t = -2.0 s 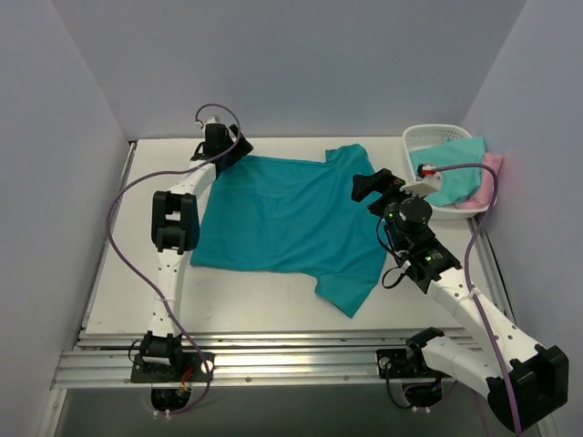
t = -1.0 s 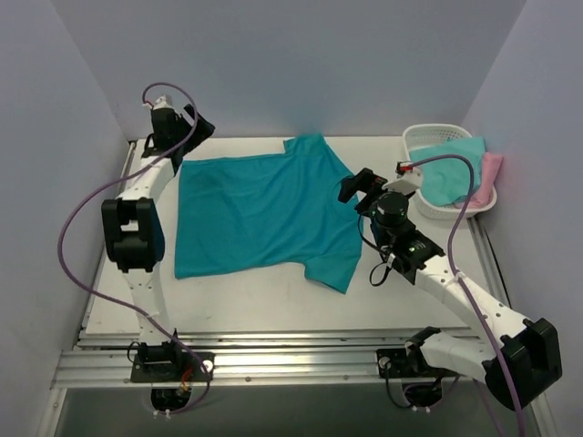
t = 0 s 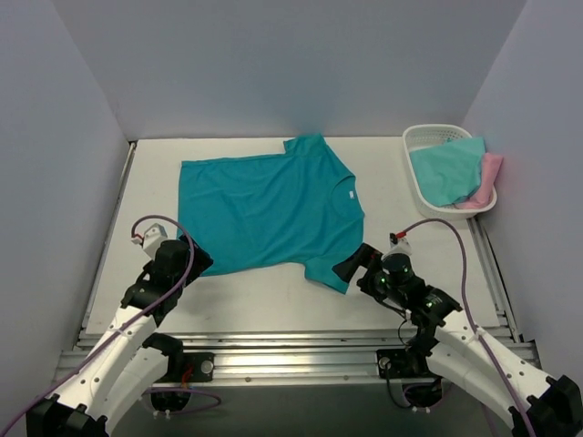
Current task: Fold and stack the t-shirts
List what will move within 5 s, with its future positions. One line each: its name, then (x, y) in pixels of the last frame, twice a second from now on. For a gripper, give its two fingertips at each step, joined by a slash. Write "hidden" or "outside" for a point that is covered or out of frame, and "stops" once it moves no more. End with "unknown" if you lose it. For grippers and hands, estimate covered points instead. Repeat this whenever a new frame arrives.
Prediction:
left gripper: (212, 261)/(189, 281) (214, 265)/(191, 287) (215, 260)/(192, 283) (214, 258)/(191, 282) (212, 258)/(190, 283) (207, 263)/(190, 284) (206, 267)/(199, 278) (201, 265)/(197, 274) (199, 264)/(196, 273) (210, 239)/(206, 245) (205, 228)/(202, 235)
right gripper: (335, 270)/(361, 286) (321, 284)/(345, 299) (331, 282)/(353, 295) (328, 278)/(348, 291) (335, 281)/(341, 288) (342, 281)/(347, 287) (347, 279)/(352, 285) (354, 277)/(358, 283) (358, 263)/(361, 270) (346, 238)/(351, 243) (333, 214)/(338, 218)

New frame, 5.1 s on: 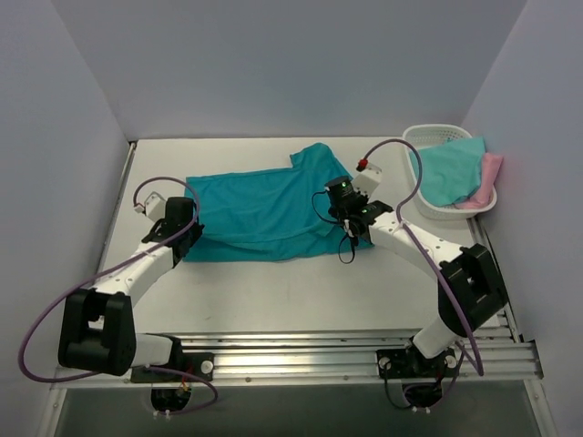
left gripper: (203, 228)/(200, 234) (207, 226)/(203, 232) (205, 222)/(201, 228) (208, 208)/(191, 231) (198, 181)/(176, 211) (186, 152)/(167, 179) (193, 160)/(173, 187) (195, 160)/(175, 189) (192, 160)/(173, 189) (184, 155)/(167, 187) (188, 144)/(167, 180)
right gripper: (331, 210)/(336, 214) (324, 200)/(330, 204) (322, 197)/(328, 201) (313, 185)/(332, 198) (312, 153)/(337, 172) (324, 127)/(346, 146) (319, 136)/(339, 154) (315, 141)/(331, 156) (315, 149)/(321, 157) (319, 151)/(323, 158) (320, 154)/(324, 160)

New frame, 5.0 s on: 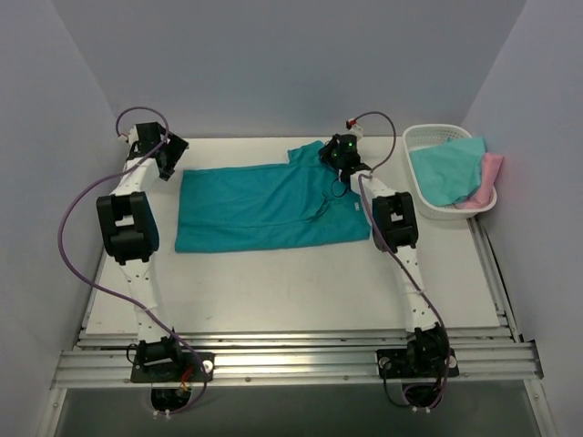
teal t-shirt: (274, 204) (274, 206) (275, 207) (277, 206) (279, 205) (277, 207) (281, 210) (287, 212) (289, 211) (287, 212) (284, 214)
left gripper: (189, 144)/(167, 179) (206, 144)/(181, 178) (205, 153)/(182, 185) (201, 166)/(193, 176) (202, 162)/(194, 174) (203, 147)/(184, 177) (201, 167)/(194, 174) (207, 169)/(202, 176) (206, 166)/(201, 172) (204, 164)/(199, 170) (201, 166)/(196, 172)
right gripper: (320, 154)/(324, 160) (322, 156)/(326, 162) (323, 157)/(328, 163) (327, 157)/(331, 163) (332, 160)/(336, 166) (333, 161)/(338, 167) (344, 159)/(348, 166) (348, 156)/(352, 163) (351, 158)/(355, 165) (351, 163)/(355, 170) (350, 173)/(355, 179)

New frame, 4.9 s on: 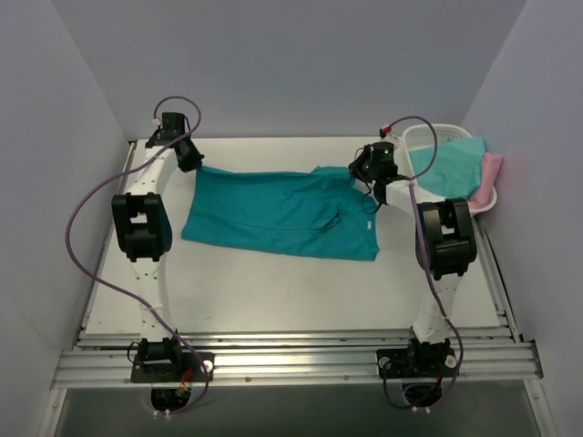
teal t-shirt: (284, 212) (285, 220) (284, 227) stops
left gripper: (202, 163)/(197, 169) (198, 175)/(194, 181) (199, 191)/(195, 198) (204, 203)/(178, 225) (199, 195)/(171, 220) (196, 192)/(171, 215) (198, 194)/(172, 217) (198, 195)/(173, 217) (198, 196)/(172, 218) (204, 198)/(178, 220) (208, 199)/(183, 220)
right gripper: (349, 168)/(353, 174) (354, 189)/(358, 196) (353, 221)/(357, 227) (351, 233)/(369, 248) (341, 218)/(364, 234) (337, 210)/(359, 225) (339, 214)/(358, 226) (340, 221)/(353, 229) (342, 223)/(352, 230) (334, 237)/(347, 247) (324, 263)/(344, 273)

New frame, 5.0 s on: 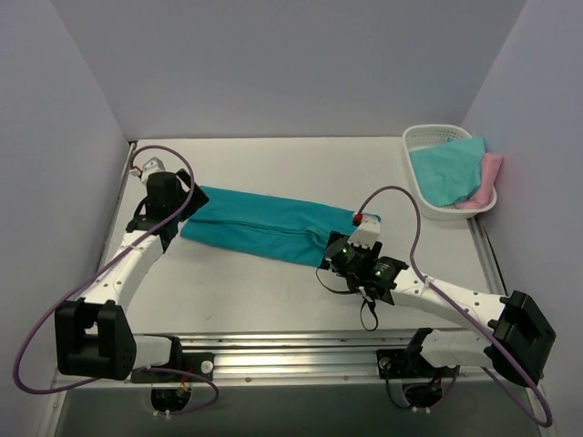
teal t-shirt: (281, 229) (281, 229) (281, 228) (283, 225) (237, 205) (213, 197) (214, 196) (215, 196) (214, 196) (215, 196) (226, 202)
left gripper: (209, 199)/(183, 220) (286, 178)/(256, 187) (343, 212)/(322, 208) (343, 229)/(335, 228) (288, 163)/(271, 173) (247, 127)/(228, 148) (218, 155)/(202, 179) (188, 182)/(176, 210) (176, 192)/(167, 222) (172, 195)/(165, 226) (184, 204)/(174, 232)
right gripper: (323, 263)/(344, 273) (323, 238)/(343, 254) (348, 248)/(365, 260) (356, 252)/(371, 264) (361, 255)/(377, 267) (335, 260)/(352, 271) (267, 265)/(286, 271) (199, 270)/(220, 271) (173, 268)/(196, 269) (182, 267)/(194, 271) (228, 271)/(235, 275)

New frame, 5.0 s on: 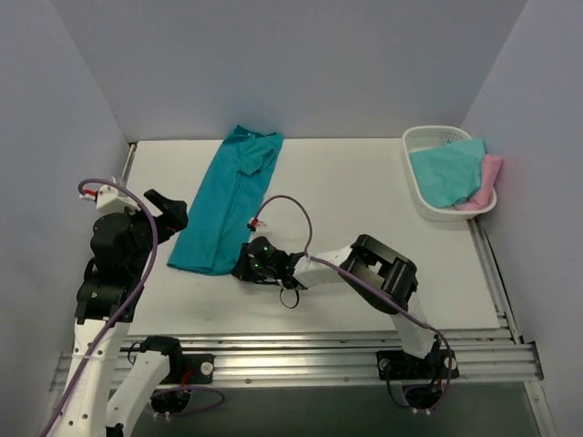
teal t-shirt: (227, 203) (258, 210) (265, 211) (263, 215) (263, 215) (266, 217) (271, 226) (277, 234) (276, 228) (274, 213) (272, 207)
left gripper: (186, 205)/(175, 233) (235, 258)/(211, 277) (259, 291)/(239, 304) (255, 286)/(236, 308) (255, 297)/(241, 309) (263, 297)/(257, 304) (270, 305)/(264, 311) (277, 311)/(271, 316) (276, 288)/(271, 294) (263, 241)/(258, 249) (266, 201)/(261, 208)
right gripper: (233, 271)/(240, 276) (290, 265)/(294, 272) (302, 266)/(305, 273) (292, 279)/(294, 286) (290, 280)/(294, 288) (295, 281)/(297, 288) (298, 298)/(301, 304) (300, 311)/(303, 318) (284, 288)/(287, 294) (276, 241)/(280, 248) (272, 209)/(276, 215)

